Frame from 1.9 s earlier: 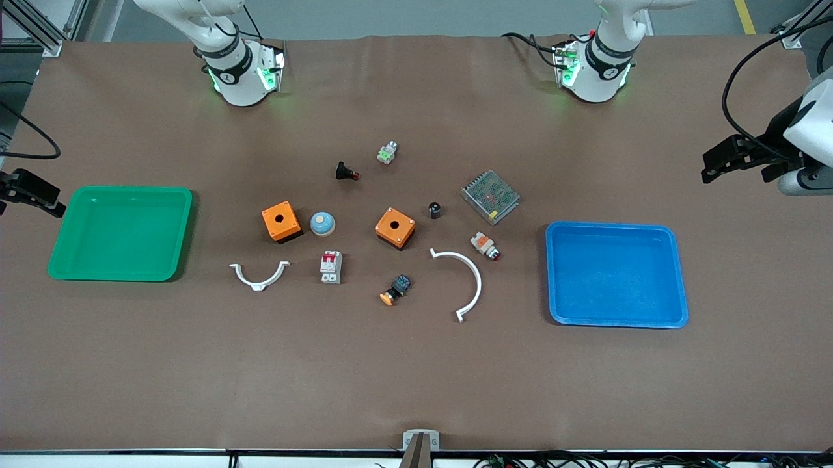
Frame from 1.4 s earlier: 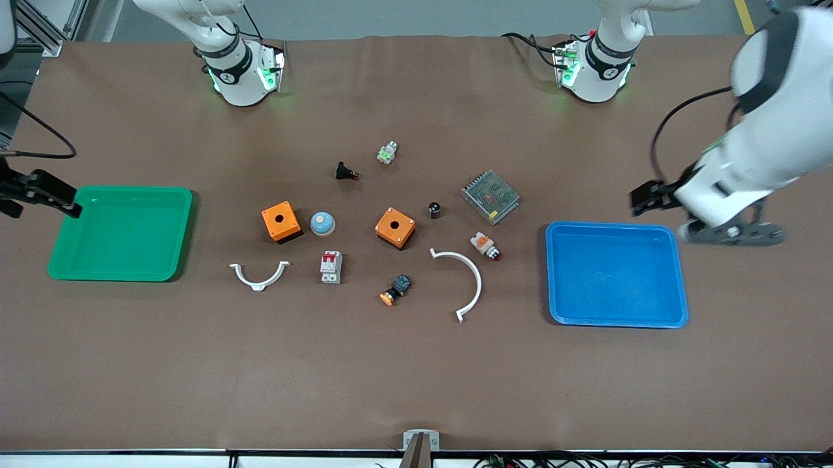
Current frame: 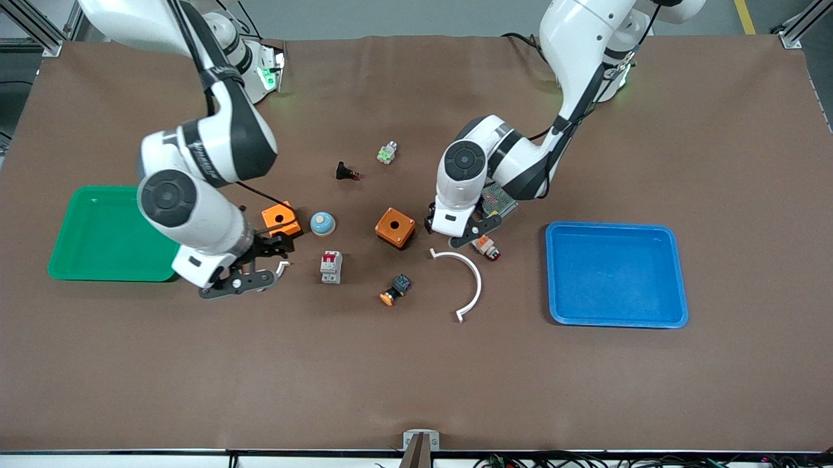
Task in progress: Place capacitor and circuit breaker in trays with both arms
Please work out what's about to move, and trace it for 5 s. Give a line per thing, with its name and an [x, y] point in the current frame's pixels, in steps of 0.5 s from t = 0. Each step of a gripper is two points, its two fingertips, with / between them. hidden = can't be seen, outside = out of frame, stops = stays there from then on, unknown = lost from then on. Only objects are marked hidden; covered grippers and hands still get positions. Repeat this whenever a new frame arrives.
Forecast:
white circuit breaker with red switches: [331, 266] [331, 266] [331, 266] [324, 265] [312, 264] [249, 256] [138, 242] [98, 236] [116, 235] stops
robot's left gripper: [437, 229]/[464, 214] [432, 223]/[451, 210] [426, 219]/[442, 208] [427, 215]/[436, 208] [461, 243]/[470, 234] [543, 262]/[552, 252] [627, 273]/[637, 264] [639, 270]/[648, 263] [636, 273]/[645, 266] [630, 282]/[654, 266] [667, 281]/[700, 263]
robot's right gripper: [241, 264]/[283, 254] [305, 264]/[342, 261] [310, 269]/[345, 267] [318, 268]/[340, 267] [319, 269]/[334, 268] [239, 255]/[256, 256] [114, 244]/[131, 245] [82, 238]/[97, 238] [102, 232]/[116, 232] [103, 231]/[117, 232] [64, 231]/[98, 231]

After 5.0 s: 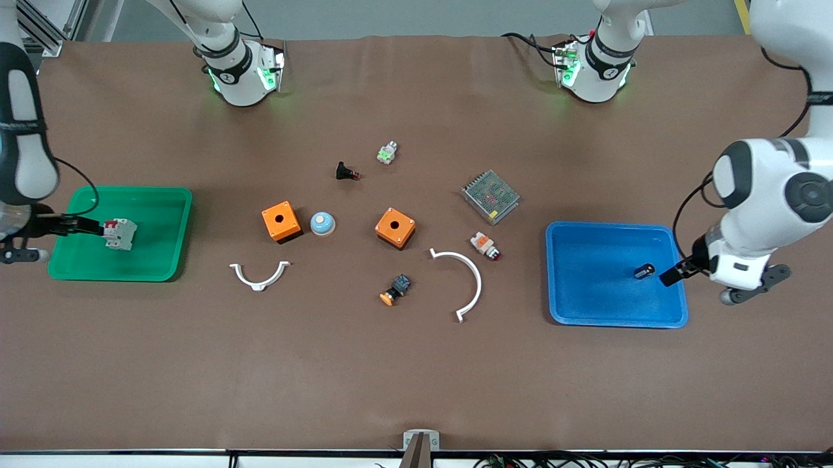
robot's left gripper: [666, 281]/[698, 264] [701, 273]/[739, 258] [703, 273]/[741, 259] [695, 269]/[734, 257] [701, 265]/[742, 253] [697, 253]/[741, 242] [683, 243]/[729, 237] [689, 229]/[740, 225] [709, 216]/[763, 212] [698, 181]/[753, 177] [693, 157]/[747, 152]
robot's right gripper: [66, 231]/[99, 231] [27, 216]/[73, 217] [55, 200]/[105, 201] [33, 204]/[86, 206] [12, 204]/[67, 207] [39, 211]/[92, 212] [29, 199]/[83, 201] [32, 196]/[84, 198] [31, 195]/[83, 197] [28, 194]/[80, 197] [4, 191]/[58, 195]

